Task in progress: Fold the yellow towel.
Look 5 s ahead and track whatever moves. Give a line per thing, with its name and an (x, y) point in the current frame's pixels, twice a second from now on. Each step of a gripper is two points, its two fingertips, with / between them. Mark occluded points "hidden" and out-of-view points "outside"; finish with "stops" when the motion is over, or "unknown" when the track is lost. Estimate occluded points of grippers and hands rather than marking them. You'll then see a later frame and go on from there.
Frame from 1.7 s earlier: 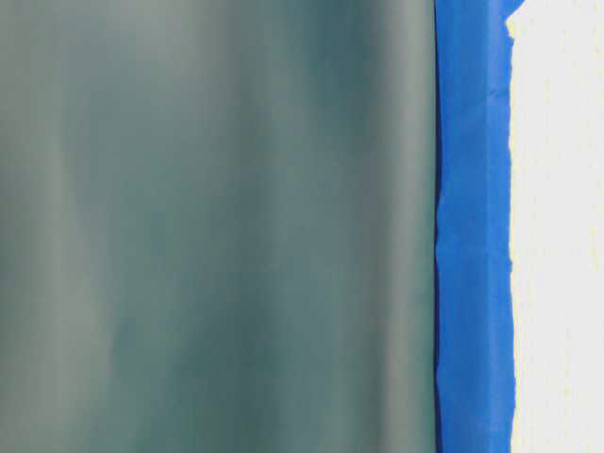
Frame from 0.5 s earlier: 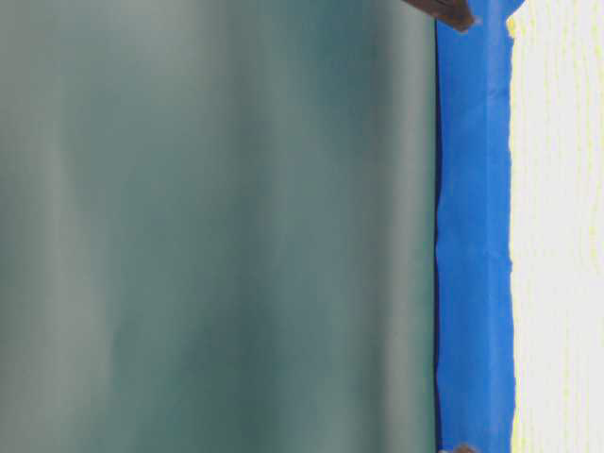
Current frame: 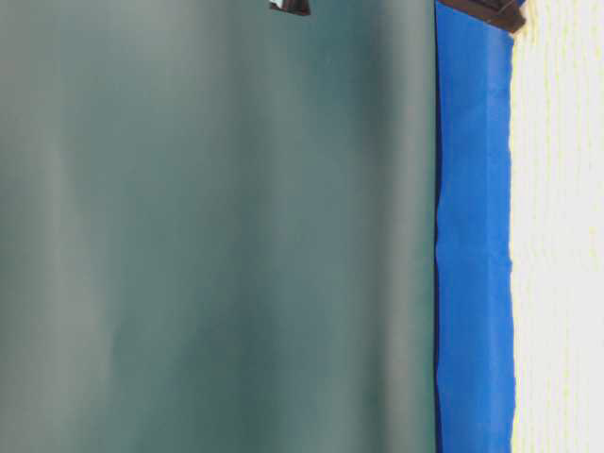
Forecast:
yellow checked towel: (561, 226) (558, 226) (554, 227) (546, 228) (552, 230) (564, 234) (583, 226) (596, 223) stops
right gripper: (514, 30)/(524, 22) (503, 34)/(511, 27) (488, 36)/(495, 30) (469, 28)/(477, 22) (488, 9)/(495, 4) outside outside outside outside outside outside

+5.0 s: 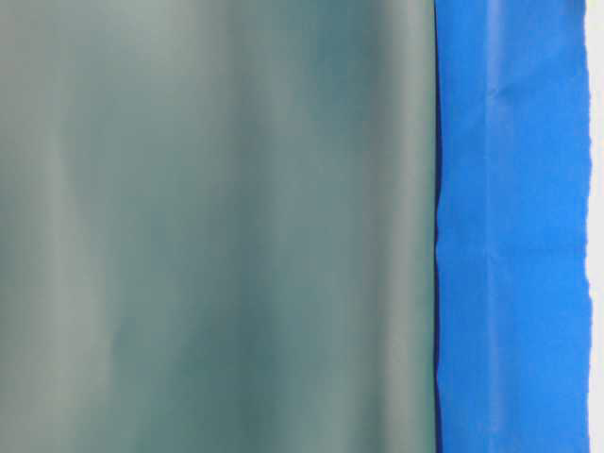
yellow checked towel: (596, 223) (595, 224) (581, 226) (545, 231) (510, 236) (491, 198) (484, 130) (477, 63) (491, 79) (514, 108) (531, 189)
left gripper: outside outside outside outside outside outside outside (418, 2)/(411, 0) (459, 24)/(451, 20) (529, 60)/(520, 52) (581, 190)/(566, 183)
right gripper: outside outside outside outside (363, 43)/(370, 37) (353, 64)/(359, 57) (336, 98)/(341, 92) (319, 131)/(323, 127) (333, 147)/(337, 143) (356, 172)/(361, 168) (372, 221)/(378, 214)

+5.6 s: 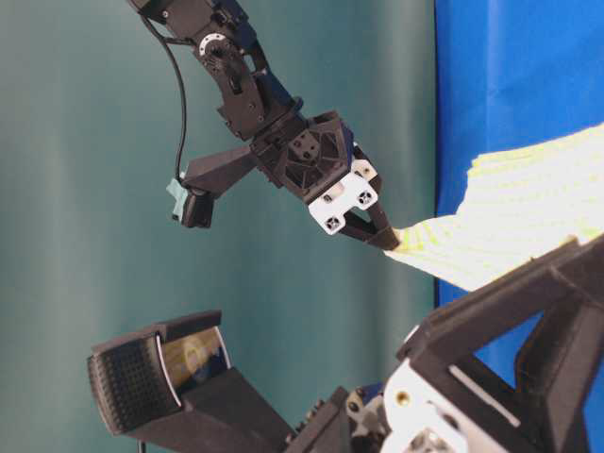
yellow checked towel: (536, 212) (542, 234) (544, 240) (544, 240) (544, 240) (544, 240) (544, 240) (544, 240) (541, 240) (530, 240) (533, 240)
left gripper: (602, 243)/(578, 242) (566, 299)/(534, 282) (426, 353)/(408, 335) (376, 360)/(363, 348) (374, 347)/(361, 340) (442, 302)/(431, 298) (457, 299)/(448, 295) (471, 297)/(464, 293) (475, 295)/(470, 290) (444, 296)/(439, 290) (459, 308)/(453, 302)
right gripper: (393, 249)/(398, 243) (396, 259)/(406, 252) (339, 211)/(350, 207) (332, 163)/(343, 157) (352, 134)/(364, 127) (416, 172)/(426, 167) (438, 174)/(447, 170) (461, 177)/(468, 172) (472, 179)/(478, 174) (440, 182)/(446, 176) (448, 178)/(455, 172)

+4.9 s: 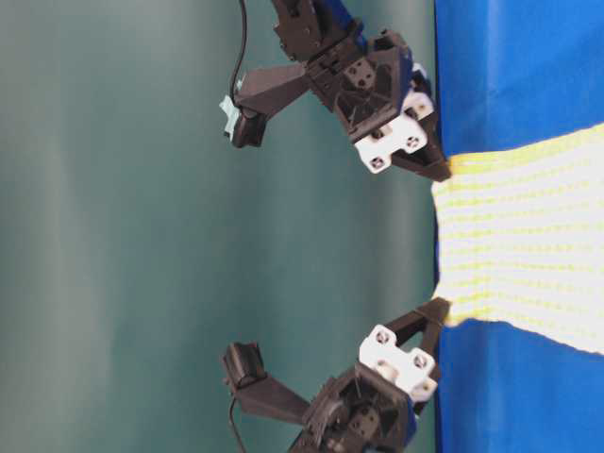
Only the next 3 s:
yellow checked towel: (530, 240) (551, 237) (576, 231) (583, 241) stops
left gripper: (448, 305)/(443, 299) (518, 328)/(510, 320) (601, 358)/(590, 349) (602, 406)/(600, 402) outside outside outside
right gripper: (443, 180)/(449, 175) (491, 163)/(500, 154) (559, 139)/(572, 126) (597, 134)/(602, 124) (602, 111)/(602, 100) (600, 118)/(601, 97) (401, 43)/(423, 6)

